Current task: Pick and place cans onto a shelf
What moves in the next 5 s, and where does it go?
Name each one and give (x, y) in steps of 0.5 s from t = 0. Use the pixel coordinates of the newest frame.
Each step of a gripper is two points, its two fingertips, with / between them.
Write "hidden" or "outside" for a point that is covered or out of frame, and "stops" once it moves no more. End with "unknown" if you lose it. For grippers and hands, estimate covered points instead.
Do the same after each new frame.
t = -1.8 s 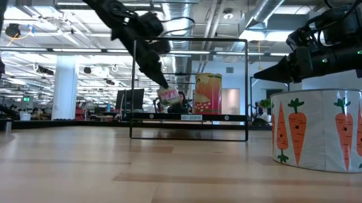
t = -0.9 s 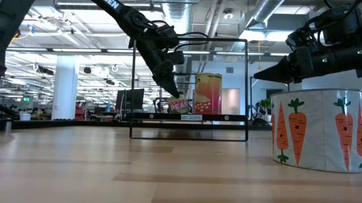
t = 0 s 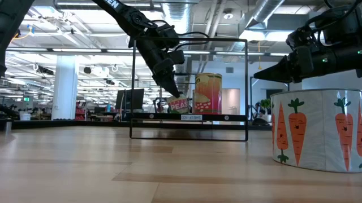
robot's left gripper: (178, 97)/(178, 97) (178, 98)/(178, 97) (172, 78)/(172, 78) (161, 100)/(161, 100) (166, 99)/(166, 99) (168, 97)/(168, 97) (160, 69)/(160, 69) (125, 47)/(125, 47) (81, 6)/(81, 6) outside outside
robot's right gripper: (255, 74)/(255, 74) (255, 74)/(255, 74) (255, 74)/(255, 75) (255, 74)/(255, 74) (255, 74)/(255, 74) (255, 74)/(255, 74) (254, 71)/(254, 71) (257, 65)/(257, 66) (273, 65)/(273, 65) (279, 56)/(278, 56) (301, 46)/(300, 46)

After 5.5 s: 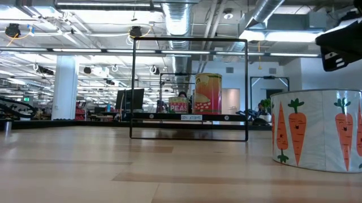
corn can: hidden hidden hidden (83, 89) (92, 102) (99, 110) (100, 109) (100, 109) (100, 109) (100, 109) (109, 98)
robot's left gripper: outside outside outside (47, 38)/(47, 38) (91, 85)/(91, 85) (103, 86)/(102, 86) (109, 60)/(104, 59) (87, 63)/(84, 63) (79, 57)/(78, 57) (87, 64)/(77, 63) (99, 89)/(95, 91)
robot's right gripper: (321, 38)/(320, 39) (333, 45)/(332, 45) (334, 39)/(333, 40) (346, 18)/(345, 19) (332, 10)/(331, 11) outside outside (299, 14)/(298, 14) (286, 51)/(286, 51) (289, 51)/(289, 51) (288, 54)/(288, 54)

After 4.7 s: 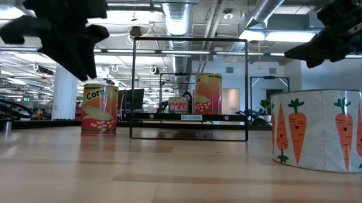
corn can: (100, 109) (116, 90) (133, 71) (148, 70) (162, 81) (173, 90) (175, 90) (175, 91) (175, 94) (179, 93) (180, 93)
robot's left gripper: (94, 79)/(86, 81) (101, 90)/(100, 90) (117, 55)/(117, 55) (147, 52)/(147, 52) (169, 64)/(169, 64) (169, 70)/(169, 70) (171, 69)/(171, 69) (171, 70)/(171, 70) (173, 76)/(173, 76) (177, 70)/(177, 70) (177, 70)/(176, 70)

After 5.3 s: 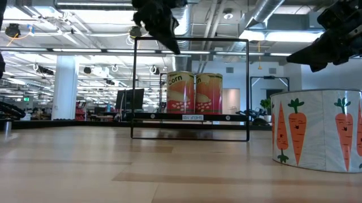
robot's left gripper: (178, 53)/(178, 53) (159, 37)/(159, 36) (132, 41)/(132, 41) (127, 51)/(127, 51) stops
robot's right gripper: (289, 58)/(288, 58) (286, 60)/(286, 60) (292, 46)/(291, 46) outside outside outside outside outside outside outside outside

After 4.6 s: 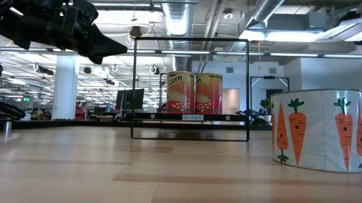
blue peaches can: hidden (241, 8) (145, 44) (123, 91) (125, 96) (129, 101) (132, 105) (132, 105) (132, 99) (129, 70) (126, 42)
robot's left gripper: (127, 50)/(127, 50) (127, 50)/(127, 50) (127, 52)/(127, 52) (126, 54)/(126, 54) (126, 54)/(126, 54) (124, 57)/(124, 57) (114, 54)/(114, 54) (95, 3)/(94, 3) (112, 14)/(109, 13) (132, 63)/(121, 67) (116, 72)/(116, 72)
robot's right gripper: outside outside (177, 11)/(177, 11) (156, 58)/(156, 58) (151, 61)/(151, 61) (149, 39)/(145, 39) outside outside (278, 19)/(278, 19) stops

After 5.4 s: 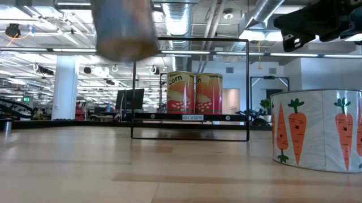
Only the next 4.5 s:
blue peaches can: (124, 19) (143, 29) (161, 39) (168, 64) (176, 87) (175, 101) (169, 105) (162, 105) stops
robot's left gripper: outside outside (156, 19)/(156, 19) (168, 46)/(168, 46) (176, 67)/(176, 67) (180, 77)/(180, 77) (180, 78)/(180, 78) (179, 79)/(179, 79) (177, 78)/(177, 78) (182, 84)/(182, 84)
robot's right gripper: (278, 21)/(277, 21) (278, 22)/(277, 23) (275, 25)/(274, 26) (274, 23)/(274, 24) (275, 24)/(274, 24) (275, 24)/(274, 24) (275, 24)/(274, 24) (269, 19)/(269, 19) (269, 16)/(268, 16) (269, 16)/(269, 16)

